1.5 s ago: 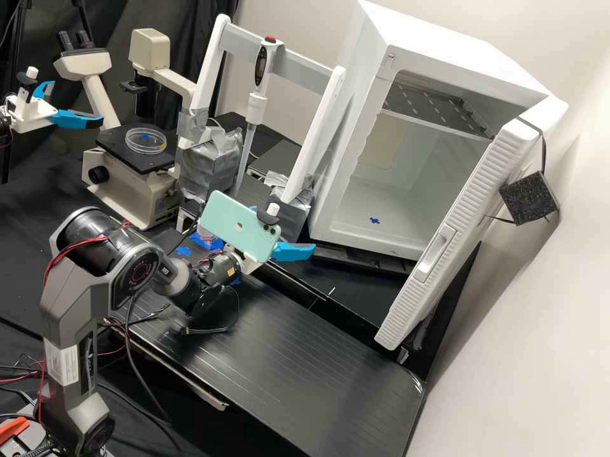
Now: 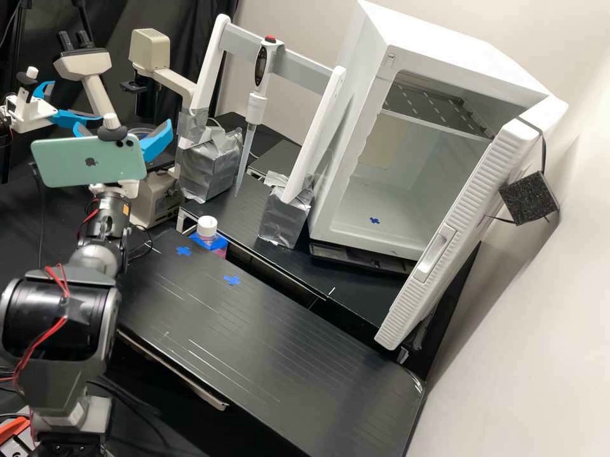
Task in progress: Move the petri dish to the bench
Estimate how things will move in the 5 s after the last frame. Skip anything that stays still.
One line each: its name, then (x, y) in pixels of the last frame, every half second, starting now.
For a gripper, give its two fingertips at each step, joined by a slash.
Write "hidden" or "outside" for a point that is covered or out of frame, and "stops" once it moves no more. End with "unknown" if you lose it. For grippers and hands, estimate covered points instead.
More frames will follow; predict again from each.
robot's right gripper: (168, 126)/(92, 125) (159, 114)/(89, 113) (161, 112)/(93, 107) (164, 115)/(100, 109) (174, 127)/(114, 116) (181, 137)/(123, 127) (181, 140)/(124, 129) (173, 138)/(134, 131) (176, 140)/(137, 132) (180, 144)/(142, 136) (181, 145)/(143, 137)

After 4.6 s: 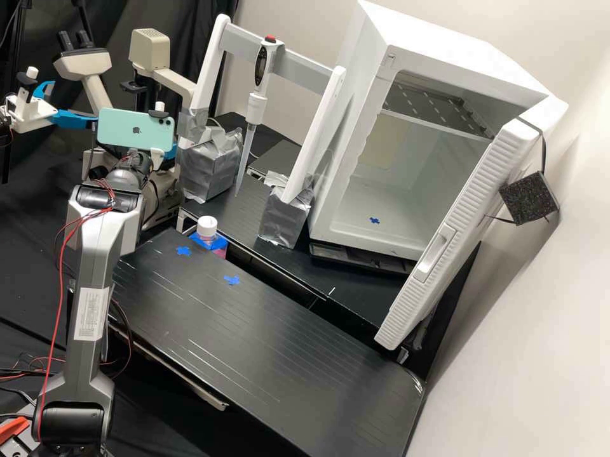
clear petri dish: (146, 141) (144, 140) (143, 139) (142, 151) (143, 181) (143, 211) (175, 226) (204, 244) (227, 270) (234, 275) (238, 278)
robot's right gripper: (181, 145)/(143, 136) (181, 145)/(144, 137) (173, 140)/(132, 131) (161, 137)/(117, 129) (158, 156)/(110, 148) (172, 215)/(124, 207) (194, 225)/(145, 213) (233, 252)/(188, 236) (253, 281)/(212, 261) (258, 284)/(217, 264) (272, 297)/(212, 266)

